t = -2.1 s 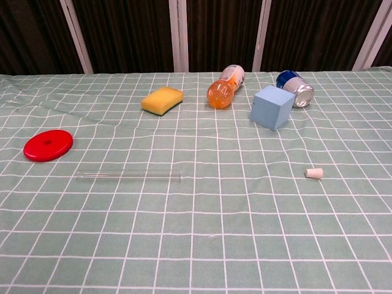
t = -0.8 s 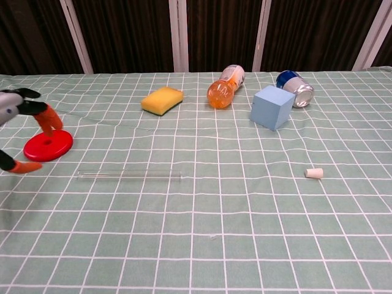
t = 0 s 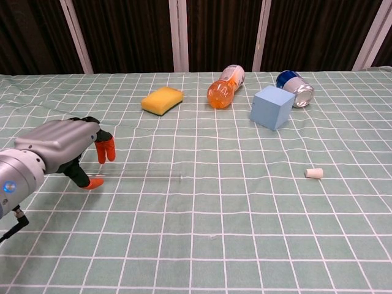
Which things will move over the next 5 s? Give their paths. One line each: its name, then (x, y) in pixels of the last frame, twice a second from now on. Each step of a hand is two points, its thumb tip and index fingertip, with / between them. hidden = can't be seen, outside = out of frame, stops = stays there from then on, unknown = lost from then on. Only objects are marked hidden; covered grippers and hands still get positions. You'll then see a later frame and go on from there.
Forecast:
clear glass test tube: (129, 175) (129, 175) (129, 175) (131, 168) (130, 129) (125, 78) (129, 50) (126, 51) (126, 55) (126, 58) (124, 60)
left hand: (102, 181)/(102, 162) (116, 179)/(113, 165) (118, 184)/(114, 171) (121, 172)/(115, 167) (118, 137)/(114, 132) (110, 87)/(108, 84) (114, 60)/(113, 57) (111, 61)/(110, 59) (111, 64)/(111, 61) (112, 67)/(111, 65) (111, 70)/(111, 67)
right hand: outside outside outside outside outside outside (348, 172)/(339, 146) (323, 174)/(320, 155) (321, 179)/(319, 164) (319, 179)/(319, 166) (318, 177)/(320, 166)

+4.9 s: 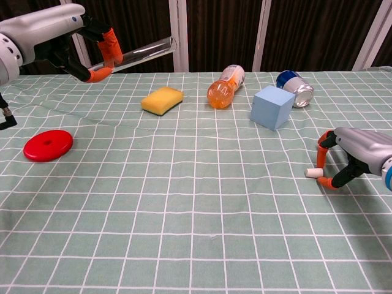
clear glass test tube: (124, 60) (131, 65) (164, 88) (187, 102) (192, 106) (190, 106) (190, 109) (192, 108) (195, 107) (198, 108) (199, 105)
small white stopper: (314, 173) (314, 152) (321, 85) (306, 47) (284, 57) (266, 61) (258, 68) (250, 72) stops
left hand: (111, 69)/(110, 67) (119, 75)/(118, 73) (151, 99)/(149, 97) (176, 113)/(172, 112) (181, 118)/(176, 116) (180, 117)/(174, 116) (180, 120)/(173, 119) (182, 119)/(175, 118) (184, 119)/(178, 118) (189, 120)/(183, 119) (190, 118)/(183, 117)
right hand: (318, 179)/(320, 168) (318, 158)/(320, 146) (326, 92)/(327, 78) (312, 54)/(312, 37) (290, 63)/(288, 48) (273, 67)/(271, 51) (265, 73)/(263, 58) (257, 78)/(256, 63) stops

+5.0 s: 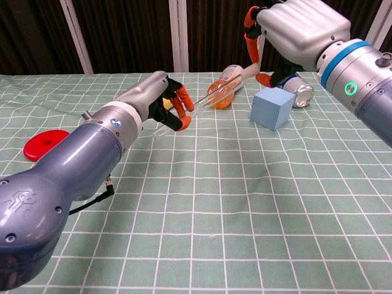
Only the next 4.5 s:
clear glass test tube: (199, 105) (198, 104) (198, 104) (202, 104) (203, 104) (198, 108) (179, 134) (169, 158) (169, 165) (169, 165)
small white stopper: (250, 72) (252, 69) (254, 72) (251, 74) (252, 75) (247, 84) (230, 123) (219, 155) (219, 165) (219, 165)
left hand: (190, 118)/(183, 117) (190, 117)/(183, 116) (190, 116)/(183, 116) (195, 116)/(188, 114) (197, 115)/(190, 114) (192, 119)/(185, 117) (173, 142)/(167, 139) (159, 160)/(155, 152) (132, 155)/(134, 117) (43, 129)/(54, 66)
right hand: (257, 77)/(255, 62) (259, 75)/(258, 61) (260, 77)/(258, 63) (258, 79)/(256, 65) (261, 79)/(254, 56) (275, 76)/(251, 17) (303, 63)/(285, 5) (319, 57)/(305, 0) (328, 54)/(318, 0) outside

